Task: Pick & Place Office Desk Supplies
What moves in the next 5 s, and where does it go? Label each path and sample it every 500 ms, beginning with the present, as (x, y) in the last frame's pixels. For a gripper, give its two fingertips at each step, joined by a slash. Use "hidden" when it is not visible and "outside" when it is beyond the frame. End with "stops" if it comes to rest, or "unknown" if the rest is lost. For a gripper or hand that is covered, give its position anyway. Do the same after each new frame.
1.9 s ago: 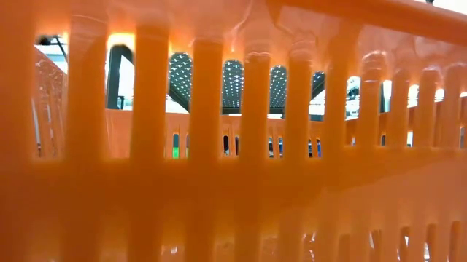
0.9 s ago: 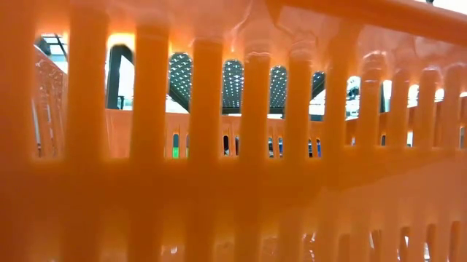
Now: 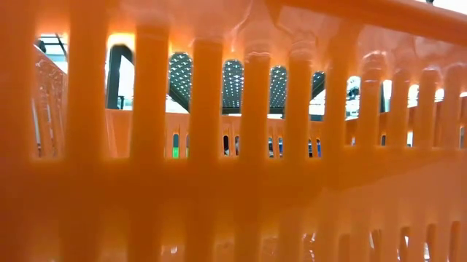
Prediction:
pale beige packet: hidden hidden hidden hidden hidden hidden hidden hidden (58, 123) (108, 99) (138, 83)
left gripper: outside outside outside outside outside outside outside outside (43, 112)/(68, 112) (95, 91)/(117, 91) (127, 76)/(148, 77)

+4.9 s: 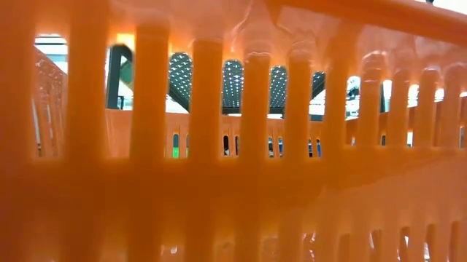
pale beige packet: (136, 82) (145, 88) (155, 95) (162, 103) (167, 109) (170, 114) (169, 118) (169, 123) (168, 128) (168, 135) (168, 142)
left gripper: (125, 74)/(146, 76) (135, 81)/(154, 82) (145, 88)/(163, 89) (151, 95)/(168, 97) (158, 103)/(176, 105) (161, 108)/(180, 110) (160, 112)/(180, 114) (160, 117)/(180, 118) (159, 123)/(180, 122) (159, 129)/(179, 127) (159, 136)/(178, 135)

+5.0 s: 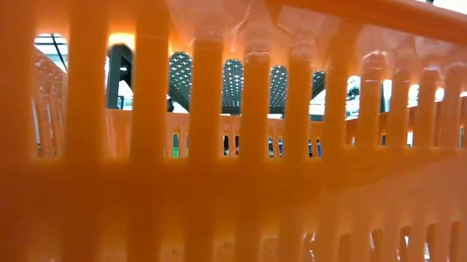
left gripper: (159, 136)/(178, 135) (158, 142)/(178, 140) (152, 143)/(180, 141) (145, 145)/(182, 142) (142, 146)/(182, 142) (142, 146)/(182, 142) (142, 143)/(182, 140) (141, 140)/(181, 136) (124, 126)/(172, 124) (98, 107)/(158, 106) (77, 91)/(146, 91)

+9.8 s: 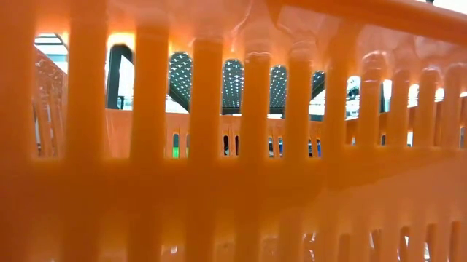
yellow sticky note pad: hidden hidden hidden hidden hidden hidden hidden (80, 53) (140, 58) (151, 76) (156, 94)
left gripper: outside outside outside outside outside outside outside (50, 40)/(97, 43) (125, 47)/(153, 49) (139, 67)/(163, 70) (145, 86)/(166, 88)

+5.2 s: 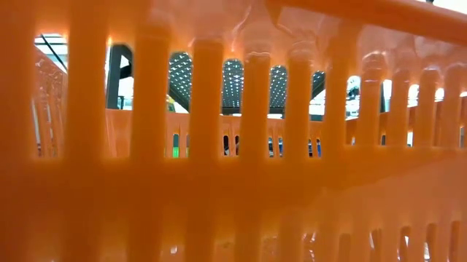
yellow sticky note pad: (158, 100) (166, 109) (173, 122) (176, 133) (177, 140) (178, 143) (178, 144) hidden hidden hidden hidden
left gripper: (147, 93)/(168, 95) (156, 103)/(177, 104) (164, 116)/(184, 116) (167, 127)/(186, 127) (169, 134)/(188, 134) (168, 137)/(188, 137) (165, 138)/(192, 138) (159, 137)/(196, 137) (154, 132)/(198, 132) (150, 121)/(196, 122) (144, 107)/(192, 110)

